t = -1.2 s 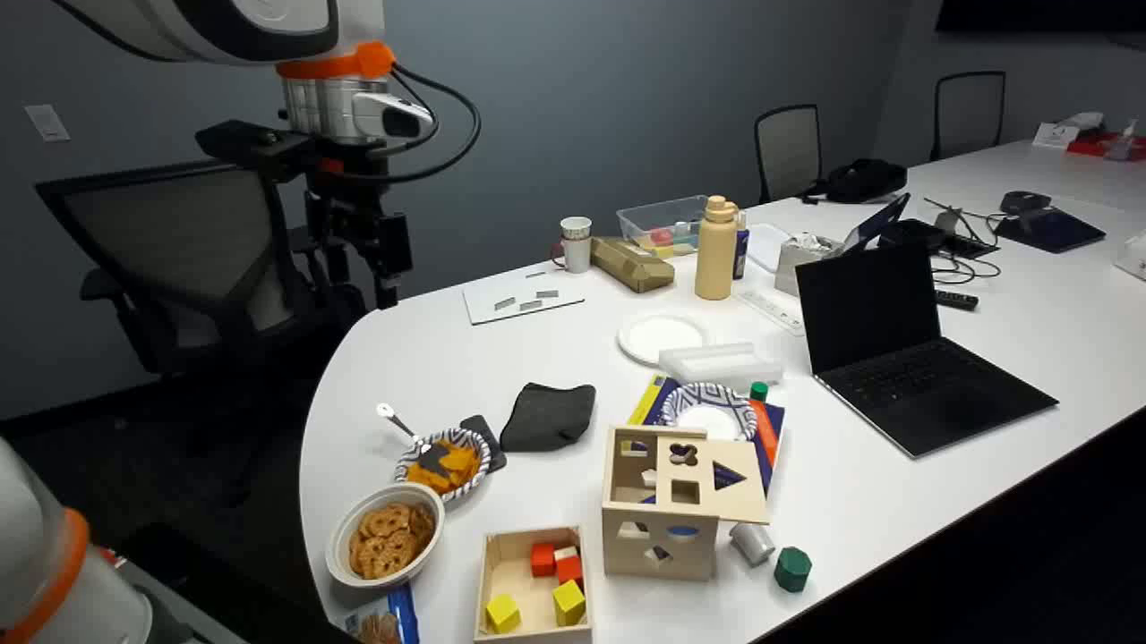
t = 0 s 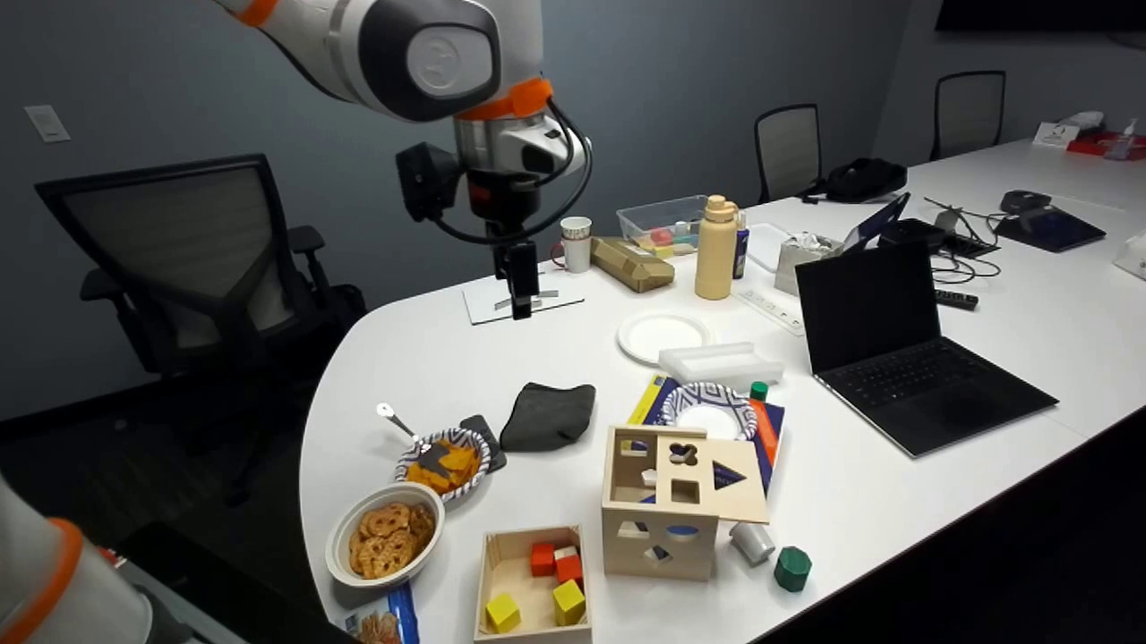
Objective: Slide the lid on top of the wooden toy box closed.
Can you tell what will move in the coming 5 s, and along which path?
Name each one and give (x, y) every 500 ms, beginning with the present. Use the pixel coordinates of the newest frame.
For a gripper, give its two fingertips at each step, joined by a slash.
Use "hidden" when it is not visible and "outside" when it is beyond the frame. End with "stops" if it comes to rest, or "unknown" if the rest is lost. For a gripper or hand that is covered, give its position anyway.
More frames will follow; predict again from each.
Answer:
wooden lid with shape cutouts: (709, 478) (709, 478) (709, 478) (709, 478) (709, 478) (709, 478) (709, 477) (705, 475) (697, 474) (681, 474) (658, 476)
wooden shape sorter box: (659, 503) (659, 503) (659, 503) (659, 503) (659, 503) (659, 503) (659, 503) (658, 503) (653, 503) (640, 504) (621, 504)
gripper: (523, 317)/(505, 281) (567, 349)/(570, 312) (606, 398)/(629, 362) (637, 448)/(669, 414) (651, 473)/(683, 442) (651, 485)/(683, 456) (645, 492)/(678, 464) (635, 489)/(668, 462) (619, 493)/(654, 467) (602, 491)/(639, 466) (581, 489)/(620, 464)

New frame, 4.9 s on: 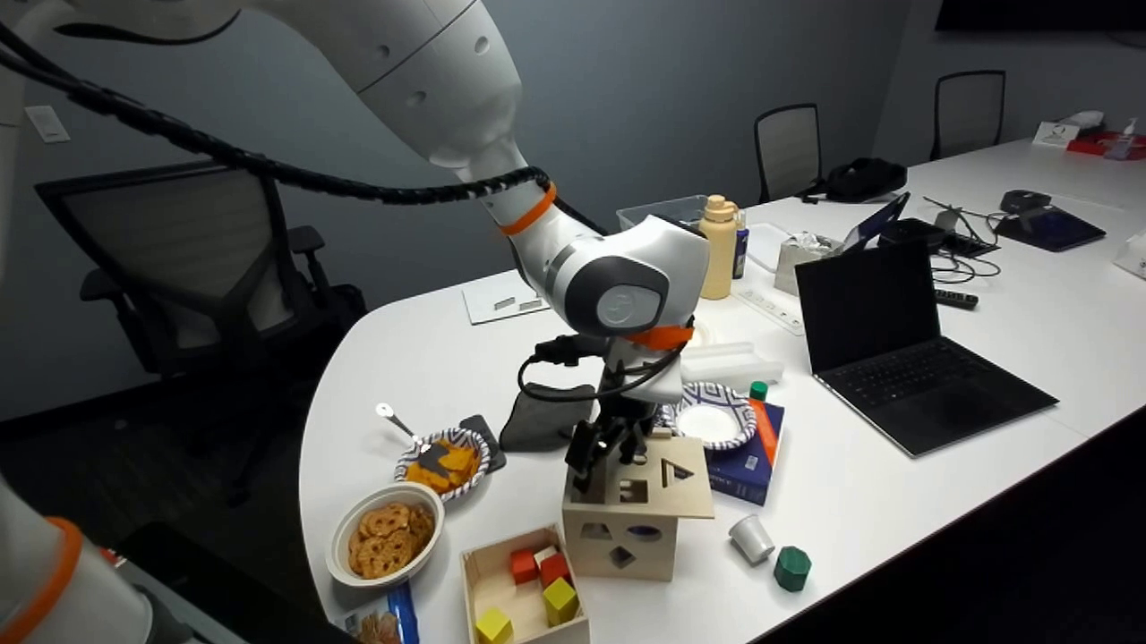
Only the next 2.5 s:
wooden lid with shape cutouts: (659, 476) (653, 475) (645, 474) (640, 474) (633, 473) (624, 472)
gripper: (582, 489)/(621, 465) (578, 487)/(618, 460) (572, 483)/(612, 457) (567, 480)/(608, 453) (561, 479)/(601, 453) (553, 478)/(594, 453)

